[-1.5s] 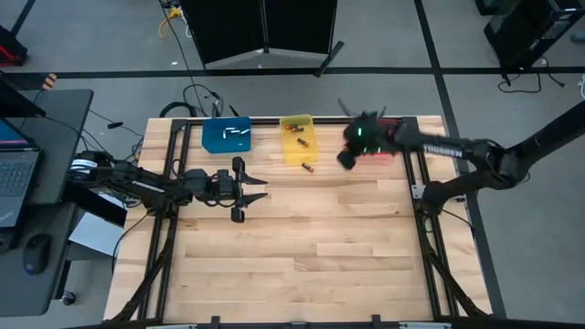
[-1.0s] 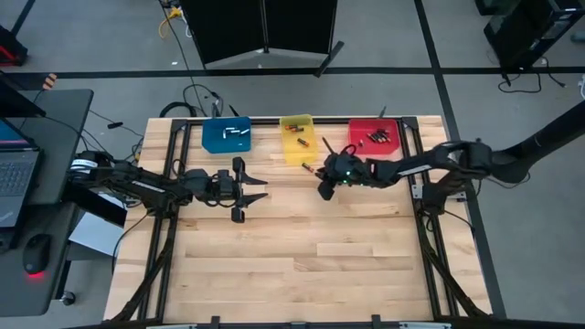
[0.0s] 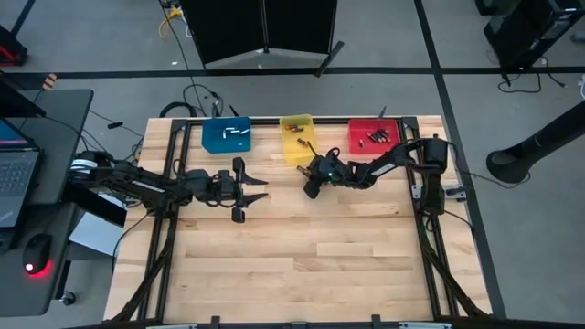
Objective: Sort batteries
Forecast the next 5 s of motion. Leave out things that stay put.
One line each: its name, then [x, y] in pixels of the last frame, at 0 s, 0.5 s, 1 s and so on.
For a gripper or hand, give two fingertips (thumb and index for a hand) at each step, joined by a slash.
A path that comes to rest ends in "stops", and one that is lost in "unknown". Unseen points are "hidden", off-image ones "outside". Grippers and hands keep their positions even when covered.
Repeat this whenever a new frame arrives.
black and copper battery: [303, 170] [300, 162] [298, 154] [295, 145] [298, 144] [300, 143] [302, 142] hidden hidden hidden hidden
robot's right gripper: [304, 174]/[307, 169] [303, 167]/[305, 165] [300, 164]/[302, 162] [297, 149]/[299, 147] [310, 136]/[312, 134] [310, 127]/[312, 125] [303, 129]/[305, 127] [299, 141]/[300, 139] stops

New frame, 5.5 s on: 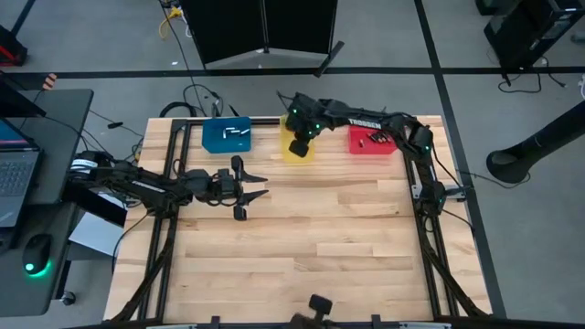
robot's left gripper: [268, 180]/[269, 190] [268, 180]/[269, 190] [268, 181]/[269, 191] [267, 173]/[267, 173] [252, 177]/[252, 177] [240, 176]/[240, 176] [228, 173]/[228, 173] [226, 168]/[226, 169] stops
robot's right gripper: [297, 139]/[297, 139] [289, 150]/[289, 150] [303, 157]/[303, 157] [316, 160]/[316, 160] [329, 163]/[329, 163] [337, 165]/[337, 165] [351, 169]/[351, 169] [363, 164]/[363, 164] [367, 160]/[367, 160] stops

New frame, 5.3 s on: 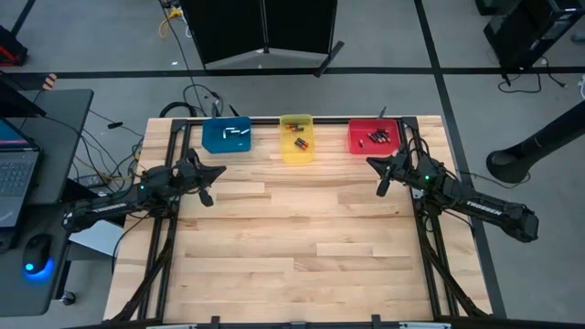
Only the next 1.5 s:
human hand: outside [41, 282]/[20, 251] [42, 275]/[26, 247] [41, 270]/[31, 245]

